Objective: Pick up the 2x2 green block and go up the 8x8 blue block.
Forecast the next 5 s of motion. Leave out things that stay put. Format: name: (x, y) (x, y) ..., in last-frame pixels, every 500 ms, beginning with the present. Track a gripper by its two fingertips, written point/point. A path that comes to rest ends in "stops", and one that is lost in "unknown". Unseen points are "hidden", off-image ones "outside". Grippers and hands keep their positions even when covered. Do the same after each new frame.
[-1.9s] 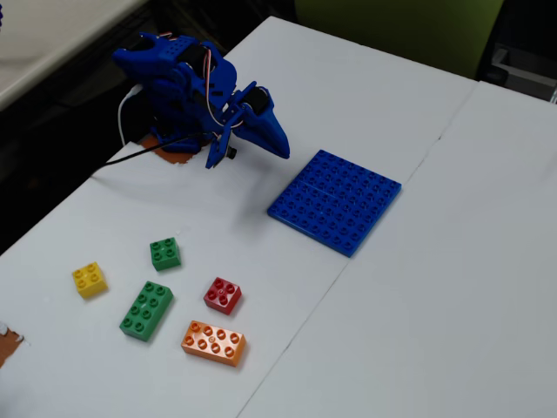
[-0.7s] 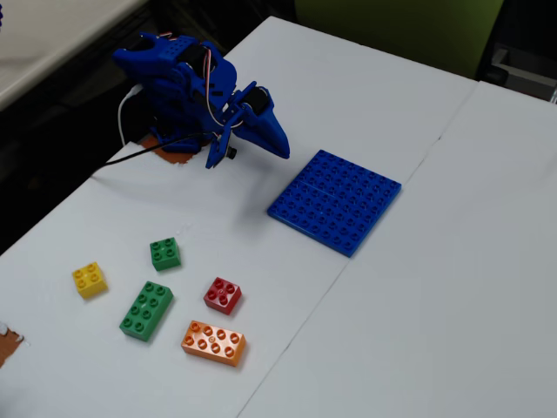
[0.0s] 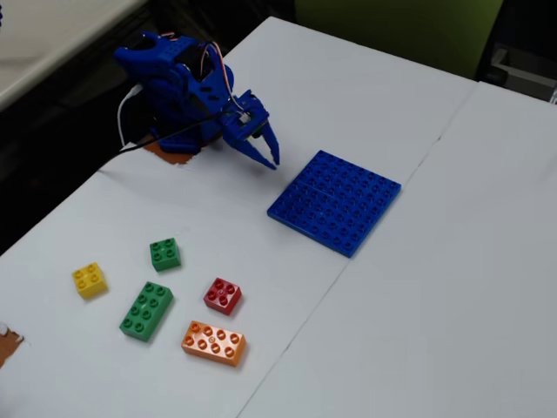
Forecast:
green 2x2 block: (165, 253) (165, 253) (165, 253) (165, 253) (166, 253) (167, 253) (175, 241) (192, 211) (243, 159) (314, 116) (341, 114)
blue robot gripper: (276, 169)/(278, 165) (222, 145)/(249, 131) (170, 196)/(215, 172) (150, 242)/(200, 216) (143, 258)/(190, 234) (150, 260)/(189, 244) (162, 249)/(194, 236) (181, 222)/(208, 205) (231, 173)/(256, 152) (303, 133)/(323, 109) (331, 131)/(349, 106)

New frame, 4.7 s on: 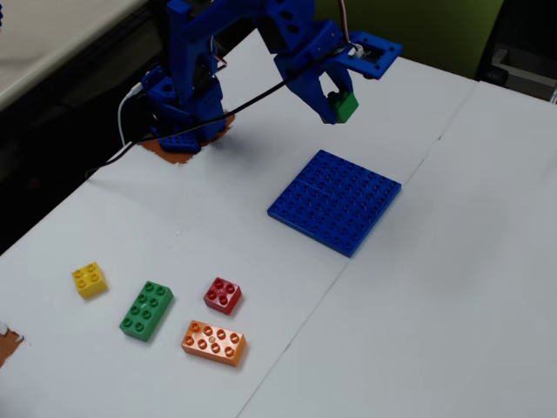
green 2x2 block: (342, 106) (340, 120) (338, 133) (333, 135) (327, 130) stops
blue robot gripper: (332, 124)/(350, 98) (330, 136)/(348, 111) (327, 149)/(346, 125) (322, 151)/(341, 126) (316, 146)/(336, 122) stops

